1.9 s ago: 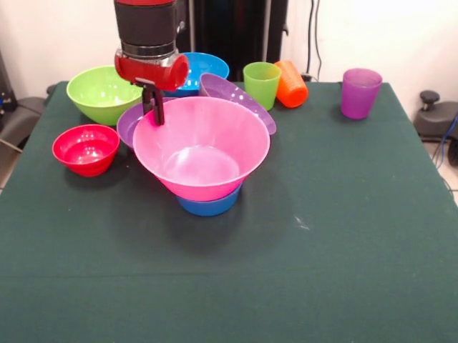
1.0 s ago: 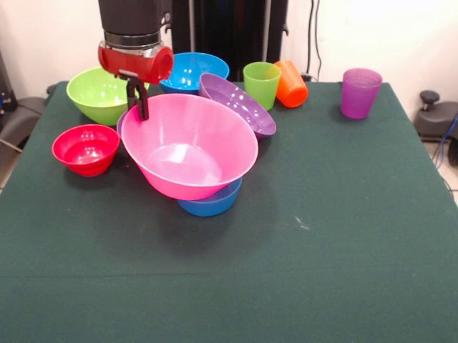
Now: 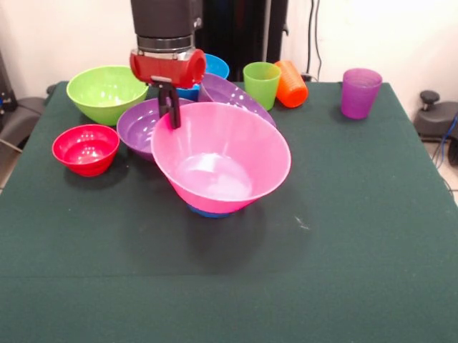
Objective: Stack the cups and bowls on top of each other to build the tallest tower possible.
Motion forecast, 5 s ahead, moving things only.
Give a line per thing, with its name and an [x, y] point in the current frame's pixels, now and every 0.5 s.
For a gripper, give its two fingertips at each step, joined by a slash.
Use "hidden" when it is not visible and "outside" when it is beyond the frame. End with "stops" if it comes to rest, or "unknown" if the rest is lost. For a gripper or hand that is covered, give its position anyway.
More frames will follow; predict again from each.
large pink bowl: [220, 157] [223, 160] [208, 142] [206, 136] [212, 139] [224, 149] [222, 150] [209, 148] [204, 148] [202, 147] [199, 147]
small translucent blue bowl: [211, 189] [211, 189] [209, 187] [206, 187] [205, 187] [204, 188] [202, 188] stops
gripper: [171, 127]/[171, 127] [184, 127]/[184, 127] [173, 112]/[173, 112] [168, 95]/[168, 95] [176, 110]/[176, 110] [184, 126]/[184, 126] [180, 126]/[180, 126] [166, 124]/[166, 124] [160, 126]/[160, 126] [156, 127]/[156, 127] [153, 128]/[153, 128]

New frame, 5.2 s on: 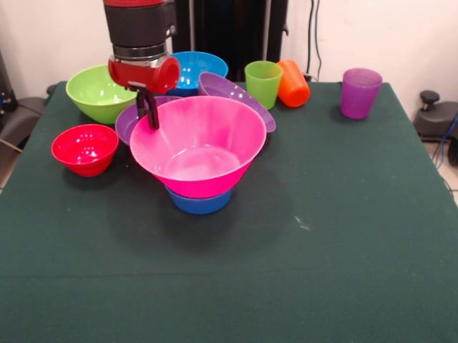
large pink bowl: [198, 146] [196, 146] [194, 147] [191, 147] [179, 146] [164, 148] [157, 150] [159, 151] [165, 153] [172, 155] [176, 155]
gripper: [151, 129]/[151, 129] [146, 131]/[146, 131] [145, 131]/[145, 131] [145, 126]/[145, 126] [130, 120]/[130, 120] [115, 122]/[115, 122] [114, 125]/[114, 125] [117, 125]/[117, 125] [127, 125]/[127, 125] [135, 126]/[135, 126] [138, 123]/[138, 123]

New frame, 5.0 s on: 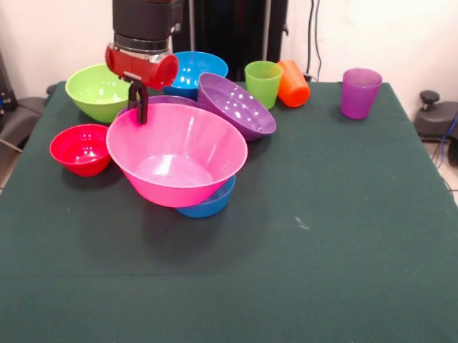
large pink bowl: [177, 155] [173, 147] [168, 141] [172, 141] [187, 143] [208, 144] [183, 149] [99, 168] [101, 175] [122, 182] [135, 152]
small translucent blue bowl: [200, 189] [200, 189] [200, 189] [201, 189] [201, 189] [200, 190] [194, 190] [177, 190] [207, 222] [215, 222] [217, 225]
small red bowl: [84, 149] [84, 149] [84, 149] [81, 150] [78, 152] [74, 153] [70, 152] [50, 147] [40, 142] stops
green bowl: [107, 93] [107, 93] [106, 92] [106, 92] [106, 92] [106, 92] [106, 90] [104, 81] stops
shallow purple bowl: [160, 127] [160, 127] [159, 127] [158, 125] [155, 126] [153, 131] [149, 129] [136, 123] stops
shallow purple bowl: [235, 107] [235, 107] [235, 107] [237, 107] [235, 107] [235, 108] [235, 110] [235, 119] stops
gripper: [139, 122]/[139, 122] [142, 114]/[142, 114] [143, 107]/[143, 107] [151, 109]/[151, 109] [164, 111]/[164, 111] [182, 113]/[182, 113] [150, 124]/[150, 124] [78, 126]/[78, 126] [98, 139]/[98, 139] [115, 144]/[115, 144] [117, 125]/[117, 125]

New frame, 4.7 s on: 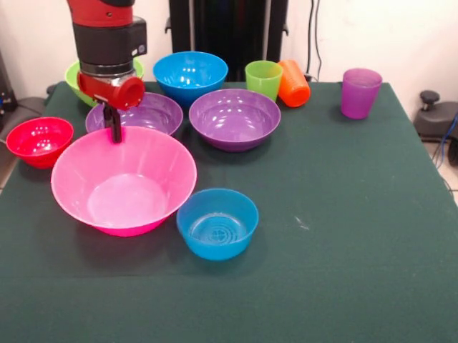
large pink bowl: [124, 181] [142, 133] [151, 105] [157, 117] [178, 142] [190, 157] [193, 133] [207, 77] [227, 94] [225, 176] [232, 214]
small translucent blue bowl: [218, 224] [217, 225] [217, 227] [217, 227] [221, 231] [233, 246] [238, 252] stops
gripper: [116, 142]/[116, 142] [117, 105]/[117, 105] [118, 58]/[118, 58] [126, 71]/[126, 71] [146, 100]/[146, 100] [152, 117]/[152, 117] [163, 108]/[163, 108] [178, 13]/[178, 13] [189, 30]/[189, 30] [186, 126]/[186, 126] [197, 167]/[197, 167]

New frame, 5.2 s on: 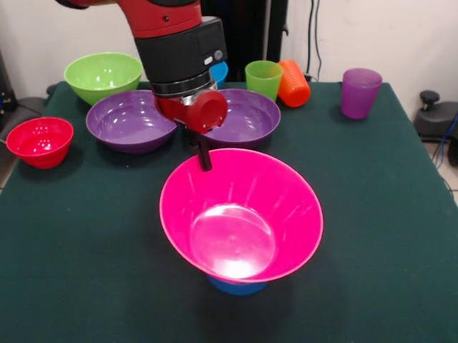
large pink bowl: [240, 216] [238, 213] [226, 208] [202, 208] [188, 212] [198, 218] [223, 224] [254, 220] [262, 220] [250, 211] [233, 207]
gripper: [202, 169]/[202, 169] [204, 163]/[204, 163] [191, 165]/[191, 165] [162, 171]/[162, 171] [150, 180]/[150, 180] [160, 182]/[160, 182] [190, 178]/[190, 178] [224, 173]/[224, 173] [226, 178]/[226, 178] [205, 183]/[205, 183] [191, 181]/[191, 181]

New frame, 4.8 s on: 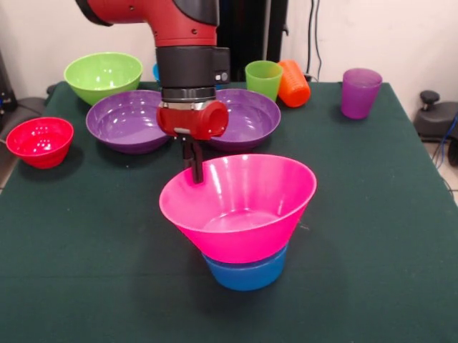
large pink bowl: [239, 208] [224, 205] [234, 204] [242, 204] [243, 206] [238, 210] [239, 212] [249, 212] [260, 217] [262, 229] [247, 241]
small translucent blue bowl: [244, 252] [244, 254] [244, 258] [245, 261] [246, 264] [247, 267] [247, 268] [247, 266] [248, 266] [247, 268] [245, 270]
gripper: [195, 181]/[195, 181] [184, 178]/[184, 178] [195, 171]/[195, 171] [212, 163]/[212, 163] [202, 167]/[202, 167] [190, 176]/[190, 176] [188, 179]/[188, 179] [205, 168]/[205, 168] [218, 169]/[218, 169] [210, 192]/[210, 192] [193, 209]/[193, 209]

